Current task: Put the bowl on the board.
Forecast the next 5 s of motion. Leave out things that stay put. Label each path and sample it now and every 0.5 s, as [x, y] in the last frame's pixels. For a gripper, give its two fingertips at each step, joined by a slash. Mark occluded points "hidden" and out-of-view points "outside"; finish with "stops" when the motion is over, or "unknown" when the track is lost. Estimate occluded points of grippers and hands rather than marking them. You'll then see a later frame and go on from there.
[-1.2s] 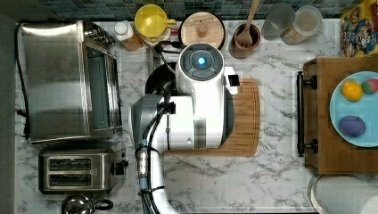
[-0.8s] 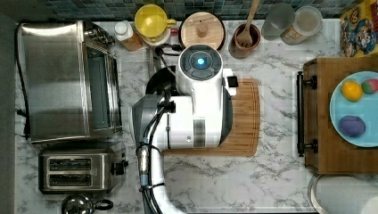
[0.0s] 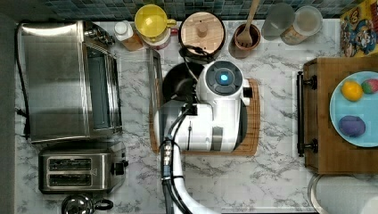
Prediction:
black bowl: [187, 86] [209, 108] [221, 112] [231, 113] [237, 113] [240, 114] [242, 115] stops
gripper: [210, 109]/[207, 105] [227, 134]/[225, 129] [234, 145]/[233, 140] [238, 139]/[238, 134] [240, 140]/[240, 135] [244, 140]/[244, 134] [246, 147]/[246, 137] [245, 147]/[245, 132] [249, 144]/[250, 129] [247, 140]/[248, 124] [246, 141]/[247, 126]

